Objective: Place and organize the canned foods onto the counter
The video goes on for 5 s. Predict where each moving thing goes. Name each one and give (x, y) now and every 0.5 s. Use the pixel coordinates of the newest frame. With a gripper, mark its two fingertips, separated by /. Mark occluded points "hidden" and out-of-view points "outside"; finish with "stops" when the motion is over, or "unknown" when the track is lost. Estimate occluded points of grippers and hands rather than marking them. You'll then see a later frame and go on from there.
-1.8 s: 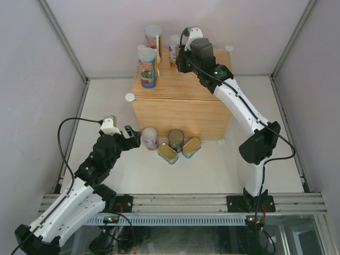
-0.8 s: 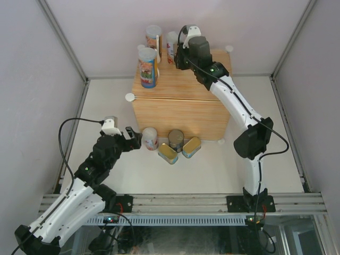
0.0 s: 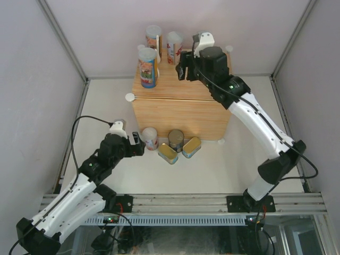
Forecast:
white and red lidded can: (150, 139) (150, 139) (150, 139) (150, 139) (150, 139) (150, 139) (150, 139) (150, 139) (147, 141) (145, 142) (147, 132)
robot's left gripper: (127, 144)/(144, 144) (132, 145)/(149, 146) (135, 139)/(153, 139) (138, 136)/(156, 137) (141, 137)/(158, 137) (142, 136)/(158, 136) (144, 136)/(157, 136) (144, 136)/(157, 137) (140, 139)/(153, 140) (137, 138)/(150, 141) (139, 127)/(153, 132)
robot's right gripper: (177, 68)/(190, 65) (184, 89)/(198, 86) (186, 96)/(200, 92) (187, 99)/(200, 95) (191, 100)/(205, 97) (191, 101)/(205, 98) (191, 101)/(205, 98) (191, 101)/(205, 98) (193, 100)/(206, 97) (194, 99)/(208, 96) (197, 94)/(211, 91)

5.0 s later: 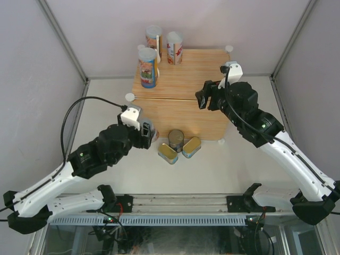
white and red lidded can: (148, 131) (152, 118) (160, 100) (171, 87) (177, 72) (177, 74) (178, 78) (176, 76) stops
robot's left gripper: (139, 125)/(153, 131) (143, 111)/(159, 117) (150, 92)/(167, 98) (164, 81)/(181, 88) (169, 59)/(187, 64) (169, 67)/(186, 71) (170, 70)/(187, 74) (168, 68)/(184, 71) (167, 67)/(184, 70) (167, 65)/(185, 68) (167, 59)/(187, 61)
robot's right gripper: (197, 93)/(211, 91) (197, 91)/(212, 88) (197, 89)/(212, 86) (198, 86)/(212, 84) (198, 83)/(213, 80) (195, 82)/(209, 80) (193, 83)/(206, 81) (189, 83)/(203, 80) stops

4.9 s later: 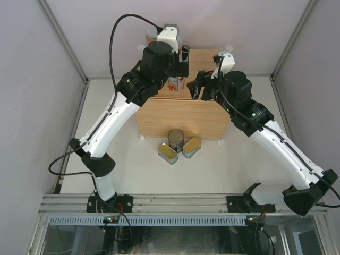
white and red lidded can: (176, 74) (176, 74) (176, 74) (176, 74) (176, 73) (174, 70) stops
robot's left gripper: (167, 59)/(187, 62) (158, 55)/(179, 56) (151, 57)/(173, 58) (143, 61)/(163, 62) (141, 65)/(162, 66) (137, 67)/(157, 68) (136, 69)/(157, 71) (136, 72)/(157, 74) stops
robot's right gripper: (189, 84)/(202, 81) (189, 84)/(202, 81) (187, 82)/(200, 79) (181, 84)/(189, 83) (176, 83)/(184, 82) (173, 81)/(181, 80) (173, 78)/(181, 76) (173, 78)/(185, 76) (168, 77)/(185, 75) (164, 73)/(181, 70) (164, 73)/(181, 71)

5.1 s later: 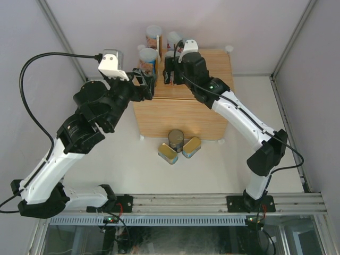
robot's left gripper: (134, 73)/(154, 75) (134, 75)/(154, 77) (135, 76)/(155, 78) (135, 75)/(155, 77) (135, 75)/(154, 77) (131, 77)/(150, 79) (130, 84)/(149, 86) (129, 90)/(148, 92) (125, 97)/(143, 97) stops
robot's right gripper: (164, 73)/(181, 70) (166, 72)/(181, 70) (167, 72)/(182, 70) (167, 72)/(185, 70) (167, 73)/(187, 70) (168, 76)/(189, 73) (175, 93)/(197, 88) (183, 132)/(203, 123) (180, 150)/(198, 140) (173, 150)/(190, 140) (171, 147)/(188, 139)

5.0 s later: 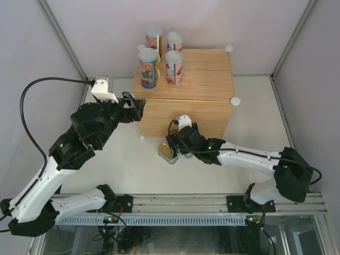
dark round metal can: (176, 141) (176, 141) (176, 141) (176, 141) (176, 141) (176, 141) (176, 141) (176, 142) (176, 142) (179, 136) (182, 130)
robot's right gripper: (171, 147)/(188, 139) (170, 145)/(187, 137) (170, 142)/(187, 135) (169, 143)/(186, 136) (168, 142)/(184, 135) (168, 142)/(183, 135) (169, 141)/(183, 136) (169, 143)/(182, 136) (169, 145)/(182, 138) (172, 143)/(186, 135) (177, 142)/(191, 133)

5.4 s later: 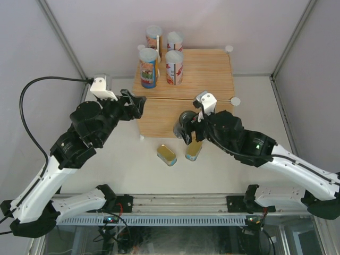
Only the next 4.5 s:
dark round metal can: (185, 125) (191, 105) (195, 89) (197, 79) (197, 70) (199, 62) (200, 59) stops
robot's right gripper: (178, 128)/(193, 118) (184, 106)/(202, 96) (189, 89)/(207, 81) (191, 77)/(208, 71) (190, 68)/(207, 63) (193, 61)/(210, 57) (195, 57)/(212, 54) (194, 57)/(210, 53) (192, 55)/(208, 51) (192, 54)/(208, 51)

